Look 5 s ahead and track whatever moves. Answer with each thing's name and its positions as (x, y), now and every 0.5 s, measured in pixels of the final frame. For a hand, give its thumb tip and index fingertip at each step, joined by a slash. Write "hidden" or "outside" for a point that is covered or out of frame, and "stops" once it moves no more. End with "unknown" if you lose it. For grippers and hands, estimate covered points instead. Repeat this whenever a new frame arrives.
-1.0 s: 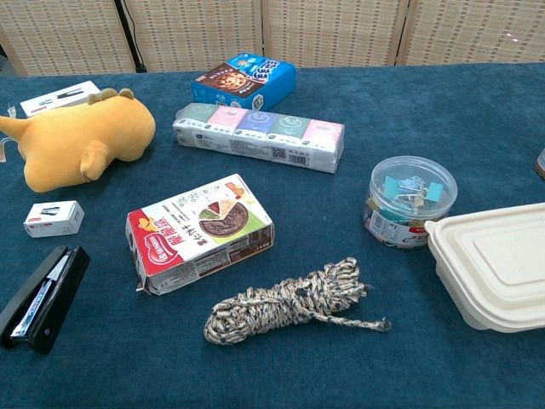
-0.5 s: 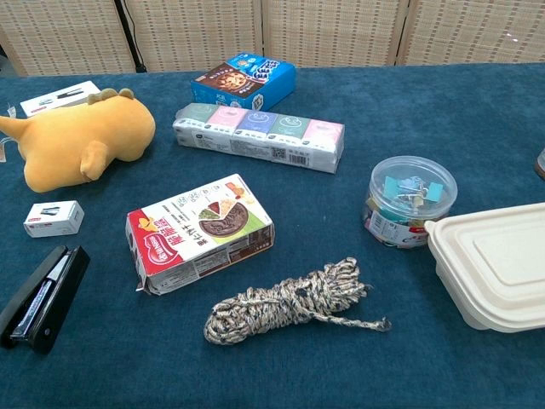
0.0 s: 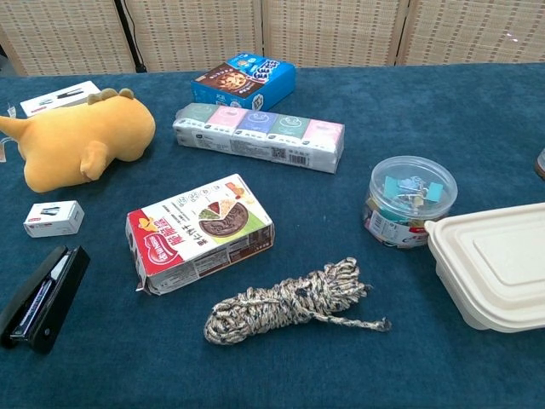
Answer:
yellow plush dinosaur: (82, 141) (82, 141) (82, 141) (81, 141) (77, 143) (67, 141) (78, 141) (81, 141) (82, 144) (79, 151) (70, 150)
left robot hand: outside (43, 32)/(13, 10) (137, 57)/(95, 42) (163, 79)/(120, 66) (147, 101)/(105, 83) (114, 108)/(71, 88) (115, 80)/(83, 62) (151, 66)/(117, 48) (179, 79)/(144, 62) (167, 103)/(136, 85) (135, 106)/(106, 88)

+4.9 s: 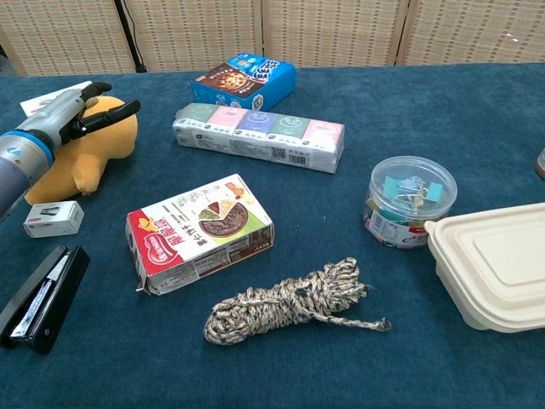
yellow plush dinosaur: (71, 150) (62, 149) (70, 146) (81, 142) (81, 142) (79, 147) (69, 145) (61, 142) (66, 140) (80, 141) (80, 141)
left robot hand: (138, 105)/(110, 87) (115, 115)/(81, 92) (103, 106)/(75, 86) (113, 59)/(88, 41) (164, 73)/(135, 56) (157, 106)/(126, 89) (123, 118)/(85, 97) (93, 127)/(51, 102) (70, 112)/(40, 88) (57, 88)/(43, 66) outside

